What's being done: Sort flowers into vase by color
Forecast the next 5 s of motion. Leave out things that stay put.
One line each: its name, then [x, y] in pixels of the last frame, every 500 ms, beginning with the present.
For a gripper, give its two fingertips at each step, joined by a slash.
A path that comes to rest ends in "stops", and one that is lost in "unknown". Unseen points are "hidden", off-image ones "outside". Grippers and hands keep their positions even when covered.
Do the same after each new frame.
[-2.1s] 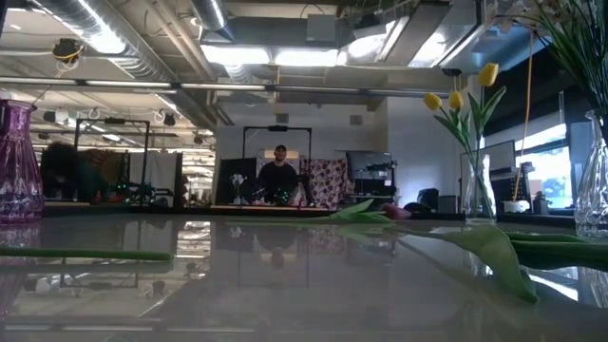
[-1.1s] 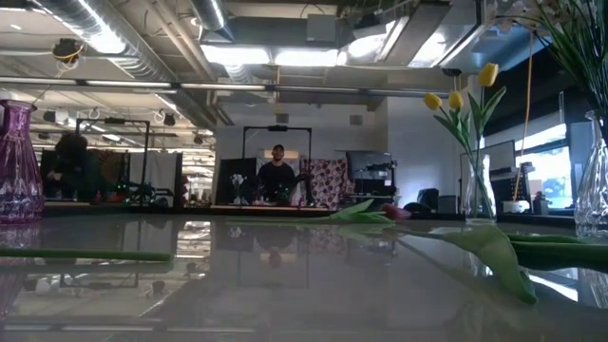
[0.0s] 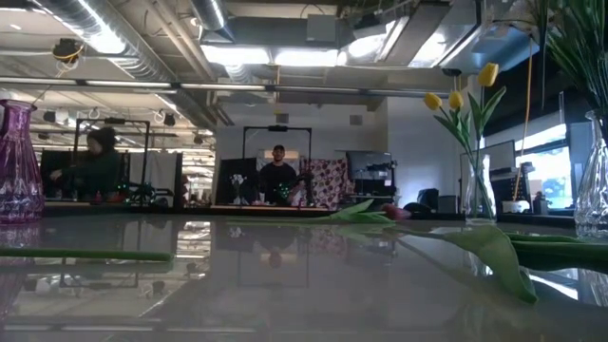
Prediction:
clear ribbed glass vase: [595, 179] [595, 179] [595, 179] [595, 179] hidden hidden [602, 201] stops
white flower bunch with grassy leaves: [574, 49] [574, 49] [575, 49] [576, 48] [579, 39] [581, 30] [573, 38] [572, 40] [573, 43] [574, 40] [573, 37]
robot's right gripper: outside outside outside outside outside outside outside outside [584, 0]/[583, 1] outside outside

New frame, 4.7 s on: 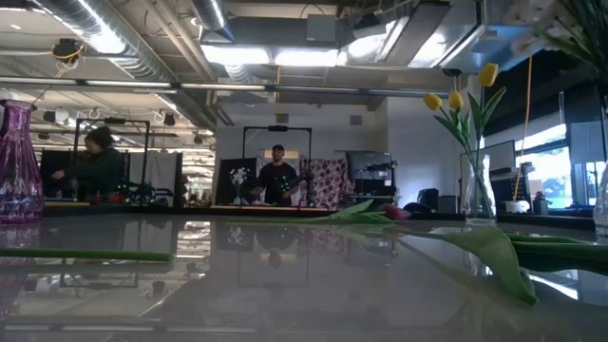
clear ribbed glass vase: [602, 201] [602, 201] [602, 201] [602, 201] [602, 201] [600, 190] [597, 180] [596, 178] [593, 176] [588, 175] [584, 175]
white flower bunch with grassy leaves: [574, 38] [572, 36] [572, 36] [572, 36] [573, 36] [572, 39] [572, 41] [572, 42] [571, 46] [568, 49] [565, 51]

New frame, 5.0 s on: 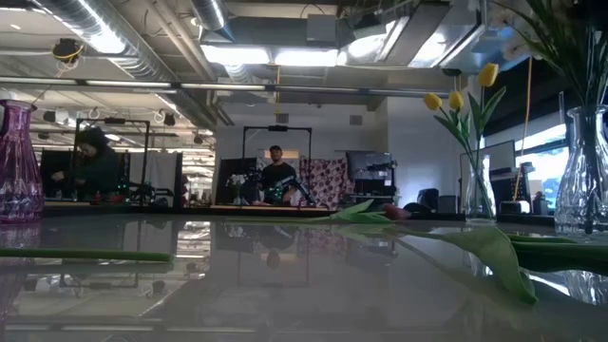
clear ribbed glass vase: [583, 175] [584, 174] [589, 175] [591, 179] [595, 182] stops
robot's left gripper: outside outside outside outside outside outside outside outside outside outside [368, 61]/[376, 53]
robot's right gripper: outside outside/[599, 21] outside outside outside outside outside outside outside outside outside

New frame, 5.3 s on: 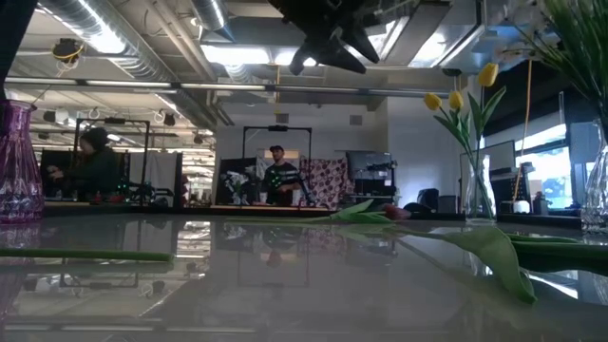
pink tulip: [350, 216] [350, 216] [350, 216] [350, 216] [350, 216] [350, 216] [350, 215] [351, 209] [334, 152] [271, 19] hidden
robot's left gripper: [365, 66]/[375, 57] [366, 66]/[376, 57] [373, 55]/[384, 44] outside outside [365, 64]/[375, 56] [350, 174]/[364, 172] [344, 218]/[354, 219] [349, 149]/[349, 149] [242, 7]/[242, 7] outside

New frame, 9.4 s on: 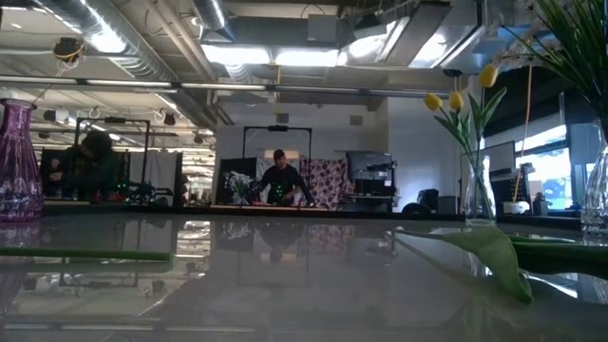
pink tulip: hidden hidden [29, 46] [34, 42] [40, 34] [26, 49] [24, 50] [23, 51] [16, 51] [14, 51] [25, 50]
purple glass vase: [17, 165] [17, 165] [17, 165] [17, 165] [17, 165] [8, 166] [7, 166] [7, 166] [9, 167] [17, 168] [31, 171]
robot's left gripper: outside outside outside outside [53, 35]/[49, 31] [32, 61]/[16, 44] outside [11, 62]/outside outside [0, 106]/outside [36, 107]/[16, 100]

